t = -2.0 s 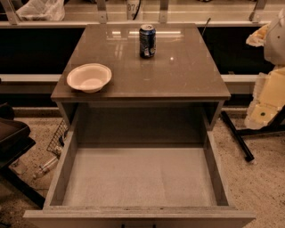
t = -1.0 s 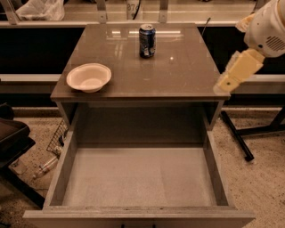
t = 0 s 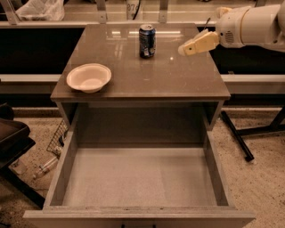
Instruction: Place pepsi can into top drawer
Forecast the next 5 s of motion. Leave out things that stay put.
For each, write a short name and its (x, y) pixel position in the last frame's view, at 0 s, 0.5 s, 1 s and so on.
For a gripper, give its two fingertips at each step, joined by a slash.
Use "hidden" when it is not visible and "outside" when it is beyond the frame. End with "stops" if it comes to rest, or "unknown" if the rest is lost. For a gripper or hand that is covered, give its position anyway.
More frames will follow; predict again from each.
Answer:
blue pepsi can: (147, 41) (147, 41) (147, 41) (147, 41) (147, 41) (147, 41) (147, 41) (147, 41) (146, 41) (143, 39) (141, 37)
robot gripper with yellow fingers: (180, 51)/(187, 43) (175, 50)/(182, 42) (159, 48)/(166, 40) (149, 47)/(155, 39) (144, 47)/(150, 38) (137, 46)/(144, 37) (131, 45)/(139, 36) (131, 43)/(140, 34) (134, 40)/(143, 33) (132, 37)/(141, 31) (129, 35)/(139, 28)

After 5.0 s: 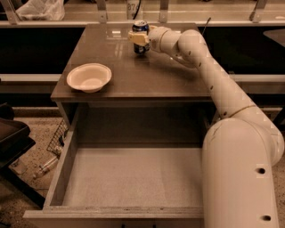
blue pepsi can: (141, 37) (151, 26) (170, 16) (188, 27) (204, 41) (214, 50) (213, 51) (205, 69) (194, 98) (183, 126) (170, 138)
robot gripper with yellow fingers: (129, 35)/(139, 28) (139, 25)/(150, 16) (156, 14)/(170, 5) (172, 26)/(187, 15) (187, 41)/(201, 29) (196, 50)/(209, 37) (195, 52)/(208, 39) (188, 71)/(201, 57) (178, 100)/(190, 85) (168, 130)/(179, 113) (155, 143)/(165, 126)

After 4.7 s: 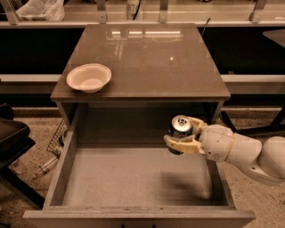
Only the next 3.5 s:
blue pepsi can: (179, 135) (165, 139) (150, 143) (133, 151) (125, 158) (121, 164) (121, 166) (121, 167)
robot gripper with yellow fingers: (165, 139)/(175, 123) (150, 144)/(159, 127) (136, 149)/(143, 132) (121, 159)/(126, 141) (113, 166)/(117, 148) (109, 171)/(113, 154) (108, 173)/(113, 156) (108, 174)/(113, 156)

